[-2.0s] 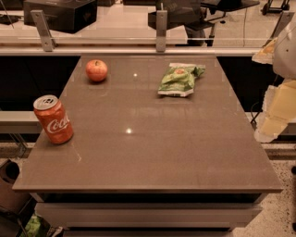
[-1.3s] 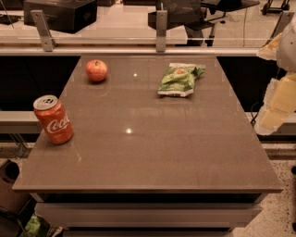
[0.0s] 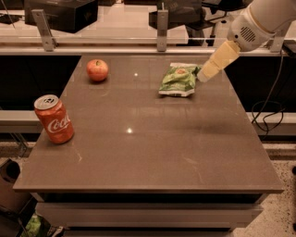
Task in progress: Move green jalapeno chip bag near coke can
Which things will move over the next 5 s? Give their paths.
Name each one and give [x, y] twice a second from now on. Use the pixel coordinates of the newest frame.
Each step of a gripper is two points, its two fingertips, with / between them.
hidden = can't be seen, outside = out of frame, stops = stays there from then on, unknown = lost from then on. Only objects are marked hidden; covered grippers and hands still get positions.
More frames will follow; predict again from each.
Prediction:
robot gripper with yellow fingers: [201, 79]/[216, 45] [189, 76]/[208, 46] [178, 74]/[200, 48] [168, 74]/[196, 53] [163, 81]/[200, 64] [161, 87]/[202, 73] [163, 93]/[198, 81] [168, 92]/[194, 83] [174, 90]/[188, 84] [177, 88]/[185, 84] [178, 87]/[185, 83]

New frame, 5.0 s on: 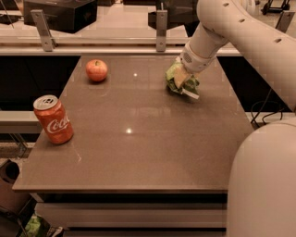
green jalapeno chip bag: [183, 79] [188, 77] [188, 77] [185, 80] [179, 86] [173, 93] [163, 100] [151, 104] [140, 109] [132, 114] [130, 122]
robot gripper with yellow fingers: [178, 87]/[185, 83] [185, 84]/[191, 81] [186, 84]/[191, 80] [183, 87]/[188, 82] [178, 94]/[183, 89] [173, 102]/[178, 96] [164, 111]/[169, 104] [152, 115]/[157, 108] [140, 120]/[145, 113] [131, 124]/[136, 115] [129, 126]/[138, 114]

